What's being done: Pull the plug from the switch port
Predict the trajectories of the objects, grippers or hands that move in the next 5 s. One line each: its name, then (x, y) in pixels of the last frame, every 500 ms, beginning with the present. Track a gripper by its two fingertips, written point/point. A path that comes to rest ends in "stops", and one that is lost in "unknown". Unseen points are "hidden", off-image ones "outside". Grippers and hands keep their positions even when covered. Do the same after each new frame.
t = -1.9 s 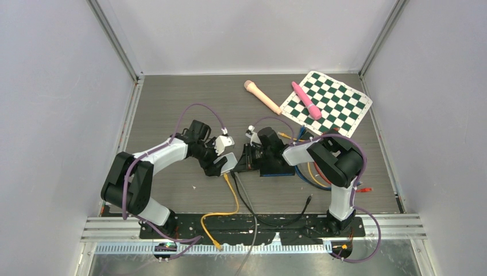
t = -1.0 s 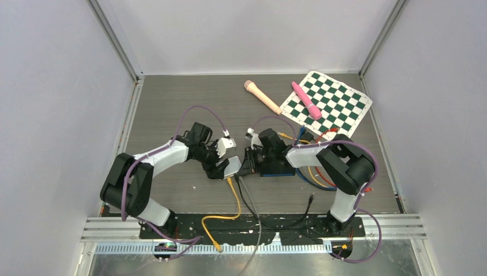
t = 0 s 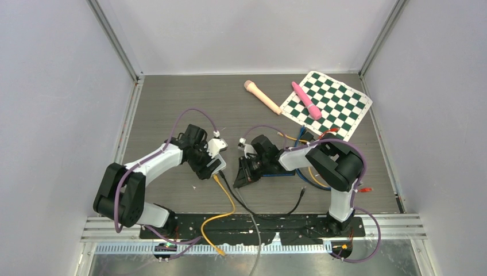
gray ethernet cable: (257, 229) (254, 216) (250, 190) (256, 184) stops
black ethernet cable: (255, 215) (256, 217) (253, 225) stops
yellow ethernet cable: (220, 216) (219, 223) (218, 230) stops
robot's right gripper: (235, 187)/(236, 187) (238, 168)/(239, 168) (233, 119)/(235, 119) (235, 136)/(239, 134) (244, 143)/(253, 140) (238, 171)/(245, 171) (227, 179)/(234, 180) (224, 179)/(229, 181) (225, 180)/(226, 181) stops

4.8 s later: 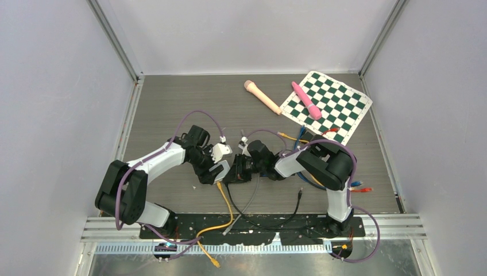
black ethernet cable: (256, 226) (256, 226) (256, 226) (256, 226) (255, 227) (255, 227) (255, 227) (255, 228) (258, 227) (254, 214) (241, 193)
robot's left gripper: (208, 170)/(213, 183) (208, 169)/(213, 182) (208, 170)/(213, 183) (208, 170)/(213, 183) (208, 171)/(213, 184) (207, 171)/(213, 185) (206, 172)/(212, 185) (207, 170)/(212, 183) (205, 166)/(213, 183) (204, 159)/(213, 178) (175, 134)/(199, 145)
robot's right gripper: (224, 181)/(225, 182) (224, 182)/(225, 182) (223, 182)/(225, 183) (224, 183)/(225, 183) (224, 184)/(225, 185) (223, 185)/(225, 186) (222, 185)/(224, 186) (223, 192)/(224, 192) (228, 178)/(229, 178) (239, 163)/(240, 163) (226, 136)/(227, 136)

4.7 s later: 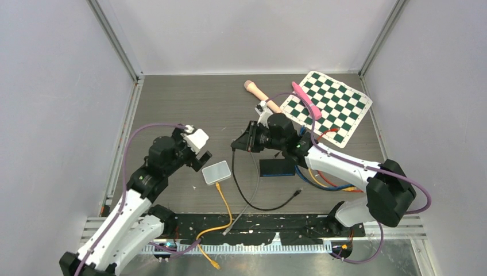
black ethernet cable: (250, 204) (233, 183) (235, 176) (240, 173) stops
robot's left gripper: (190, 135)/(207, 152) (179, 147)/(202, 151) (185, 158)/(207, 158) (187, 163)/(208, 161) (194, 170)/(213, 167) (196, 170)/(212, 168) (202, 174)/(212, 172) (206, 175)/(213, 173) (207, 174)/(213, 173) (199, 173)/(214, 171) (196, 155)/(213, 165)
robot's right gripper: (232, 146)/(234, 146) (229, 121)/(230, 122) (245, 113)/(249, 115) (244, 124)/(252, 127) (232, 169)/(238, 170) (224, 184)/(228, 185) (219, 182)/(224, 184) (218, 182)/(223, 184) (220, 182)/(223, 182) stops

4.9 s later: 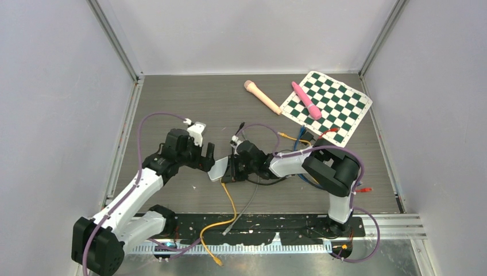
robot's left gripper: (196, 155)/(214, 162) (200, 158)/(212, 174) (205, 166)/(214, 182) (209, 167)/(217, 182) (210, 168)/(217, 181) stops

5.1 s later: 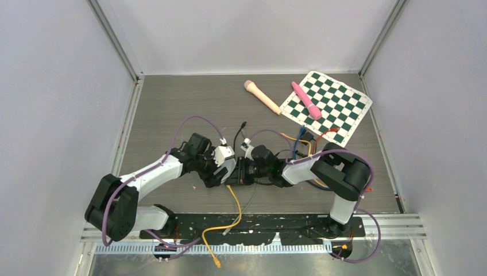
yellow ethernet cable: (223, 227) (224, 228) (222, 227) (222, 228) (223, 228) (223, 228) (221, 229) (221, 227) (224, 228) (240, 238) (254, 194)
robot's left gripper: (212, 169)/(219, 183) (213, 171)/(220, 184) (207, 171)/(215, 184) (208, 173)/(216, 185) (209, 174)/(217, 186) (209, 174)/(217, 185) (208, 171)/(215, 184) (208, 170)/(216, 182) (208, 170)/(216, 182) (207, 167)/(215, 179) (200, 157)/(214, 174)
robot's right gripper: (225, 184)/(227, 184) (227, 185)/(228, 185) (222, 185)/(224, 185) (224, 187)/(225, 187) (225, 187)/(226, 188) (223, 187)/(225, 187) (219, 187)/(224, 188) (219, 180)/(223, 183) (221, 182)/(222, 182) (225, 196)/(226, 196) (247, 149)/(248, 149)

